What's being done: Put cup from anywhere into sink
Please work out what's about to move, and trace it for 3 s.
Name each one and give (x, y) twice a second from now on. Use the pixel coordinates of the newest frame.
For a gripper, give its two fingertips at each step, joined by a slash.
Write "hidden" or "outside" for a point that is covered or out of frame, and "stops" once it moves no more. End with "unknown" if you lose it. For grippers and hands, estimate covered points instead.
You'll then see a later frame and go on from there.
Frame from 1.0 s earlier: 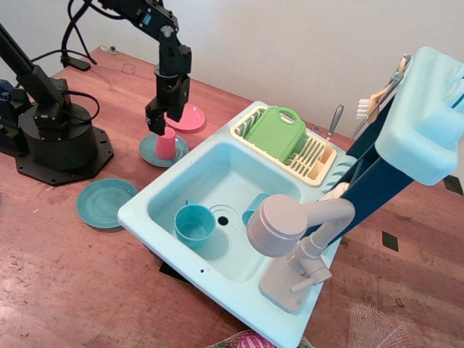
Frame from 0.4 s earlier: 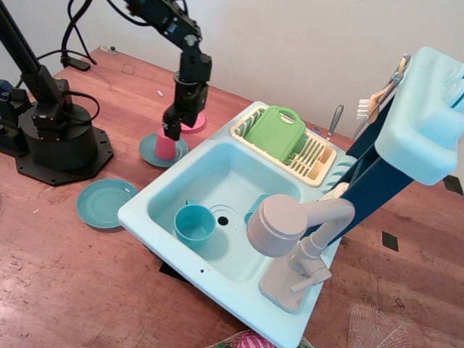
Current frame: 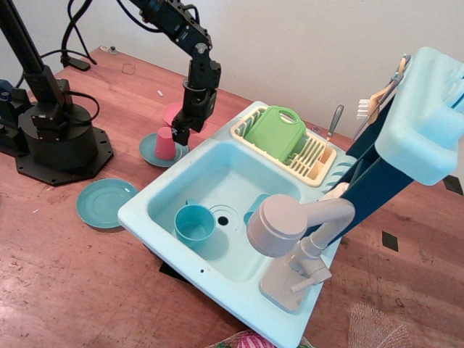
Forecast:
pink cup: (165, 144) (165, 144) (165, 144) (164, 144) (162, 144) (207, 115) (246, 178)
black robot gripper: (183, 145)/(198, 132) (167, 137)/(182, 124) (158, 145)/(174, 131) (159, 148)/(174, 135) (161, 151)/(175, 139) (204, 122)/(221, 110) (242, 186)/(261, 174)

